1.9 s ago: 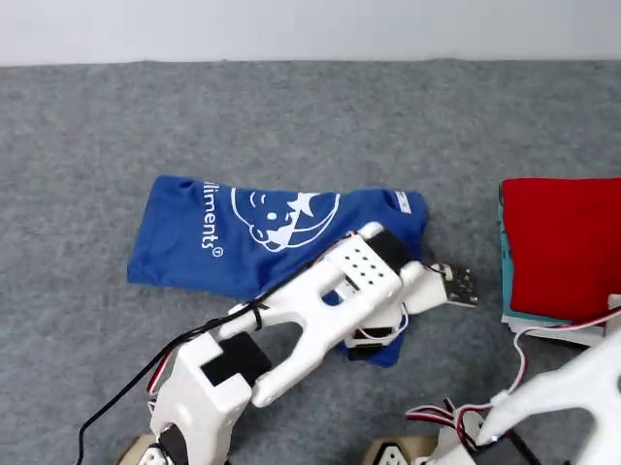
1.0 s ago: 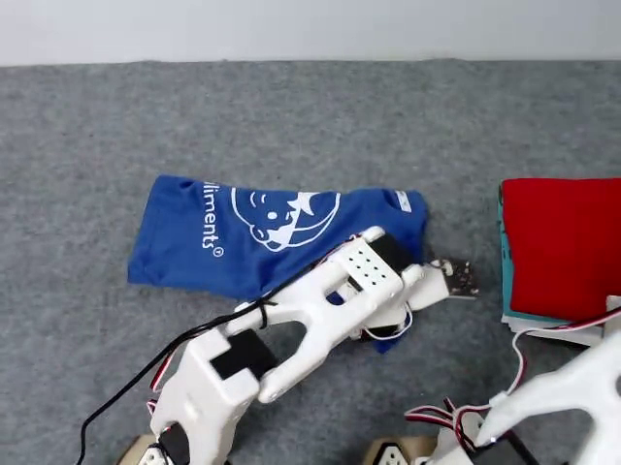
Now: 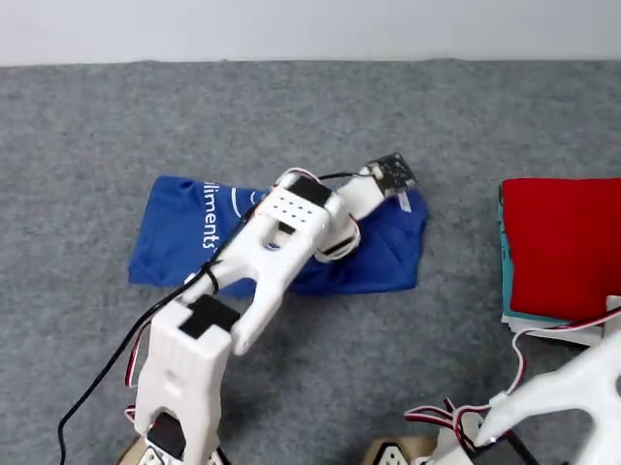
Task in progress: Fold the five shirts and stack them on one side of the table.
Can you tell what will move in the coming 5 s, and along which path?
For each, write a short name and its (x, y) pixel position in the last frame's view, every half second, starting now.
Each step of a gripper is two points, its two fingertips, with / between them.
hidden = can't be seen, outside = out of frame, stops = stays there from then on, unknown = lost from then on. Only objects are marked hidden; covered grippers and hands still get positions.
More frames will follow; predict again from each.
left gripper: (314, 239)/(318, 243) (313, 241)/(319, 249) (311, 243)/(319, 254) (304, 241)/(312, 252) (293, 236)/(300, 245) (284, 234)/(290, 241) (283, 236)/(288, 241) (304, 242)/(309, 246) (305, 241)/(310, 246) (312, 251)/(317, 256) (281, 233)/(286, 238)

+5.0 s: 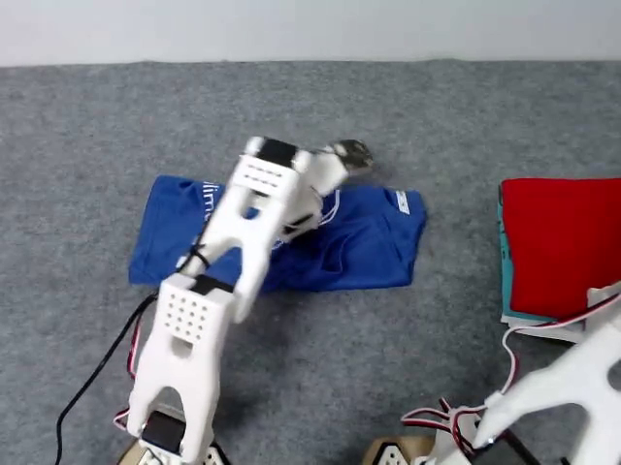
left gripper: (281, 233)/(286, 238) (282, 231)/(287, 236) (283, 229)/(288, 233) (279, 225)/(284, 230) (311, 242)/(316, 247) (308, 255)/(313, 260) (275, 252)/(280, 256) (298, 245)/(303, 250) (315, 262)/(320, 267) (296, 257)/(301, 262) (272, 226)/(277, 231)

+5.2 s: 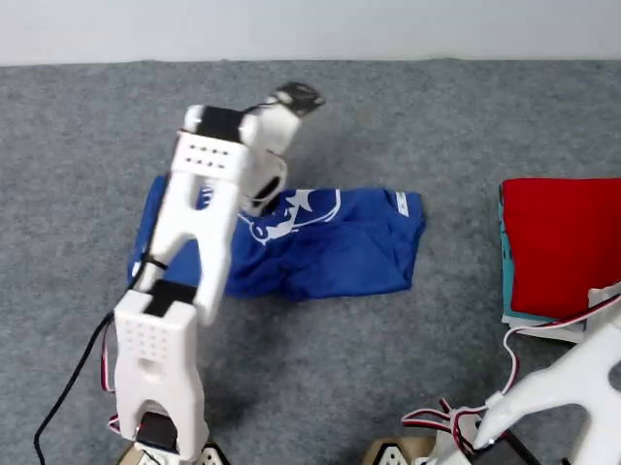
left gripper: (253, 208)/(258, 213) (268, 239)/(273, 244) (284, 261)/(289, 266) (265, 235)/(270, 238) (228, 218)/(236, 215) (176, 210)/(190, 197) (164, 200)/(176, 189) (159, 208)/(168, 203) (156, 221)/(161, 221) (183, 213)/(188, 215) (217, 201)/(222, 202)

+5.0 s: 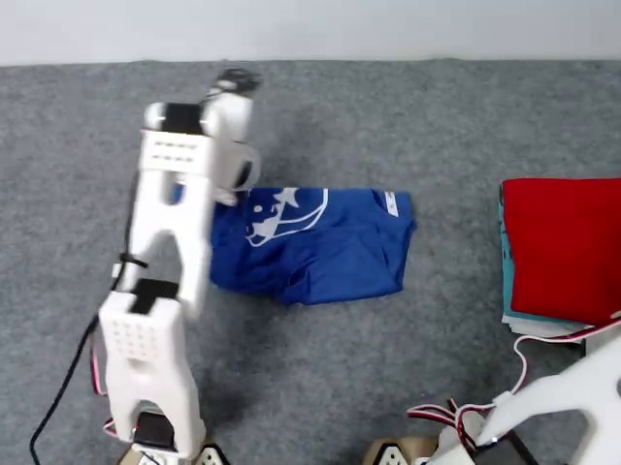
blue printed shirt: (289, 237) (308, 239) (327, 241) (343, 243) (349, 245) stops
left gripper: (217, 201)/(222, 202) (249, 198)/(254, 201) (280, 196)/(285, 199) (311, 198)/(316, 201) (339, 216)/(345, 220) (353, 228)/(360, 231) (316, 213)/(322, 216) (284, 201)/(290, 203) (276, 198)/(281, 200) (270, 192)/(276, 194) (270, 184)/(275, 186)
right gripper: outside outside outside outside outside outside outside (397, 267)/(403, 265) (409, 276)/(416, 274) (415, 268)/(422, 266) (410, 238)/(417, 236)

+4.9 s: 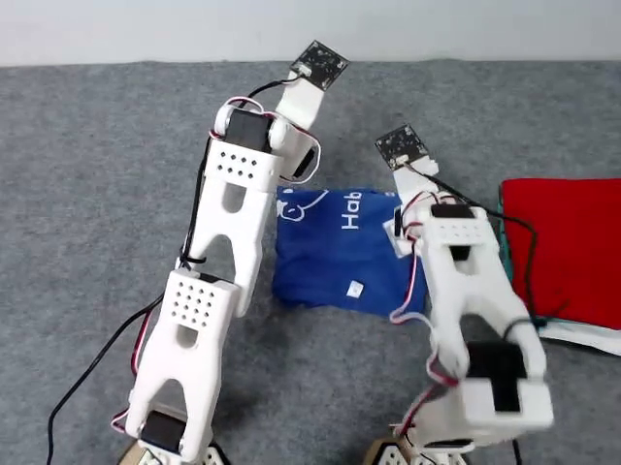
left gripper: (270, 184)/(276, 186) (269, 184)/(275, 186) (285, 237)/(292, 237) (286, 290)/(293, 290) (271, 270)/(277, 271) (253, 232)/(259, 234) (235, 195)/(241, 197) (213, 189)/(219, 191) (191, 184)/(197, 186) (159, 190)/(165, 192) (112, 208)/(118, 210)
right gripper: (410, 242)/(417, 240) (408, 220)/(415, 218) (425, 219)/(431, 217) (465, 221)/(471, 221) (456, 235)/(463, 234) (435, 250)/(442, 250) (413, 266)/(420, 265) (420, 273)/(427, 272) (426, 280)/(433, 279) (410, 256)/(421, 252) (383, 245)/(398, 227)

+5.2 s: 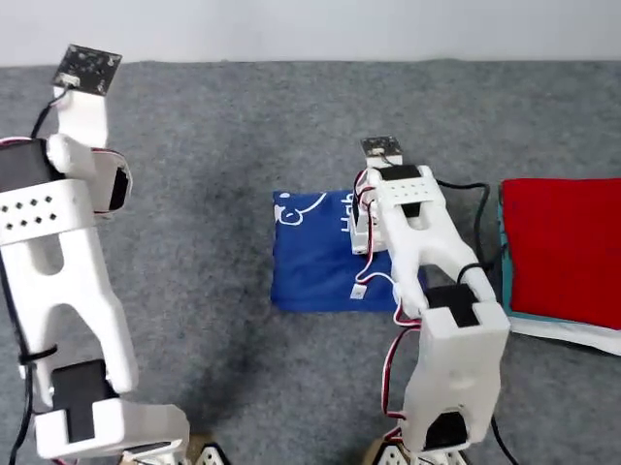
blue printed shirt: (349, 252) (357, 243) (366, 234) (374, 225) (374, 223) (374, 221) (374, 221) (378, 218) (389, 210) (399, 202) (406, 198)
right gripper: (373, 251)/(389, 224) (384, 225)/(397, 206) (396, 200)/(405, 189) (408, 174)/(413, 171) (378, 182)/(391, 173) (349, 189)/(368, 175) (352, 197)/(365, 189) (361, 201)/(370, 197) (380, 201)/(387, 197) (398, 201)/(405, 197) (408, 201)/(415, 198)

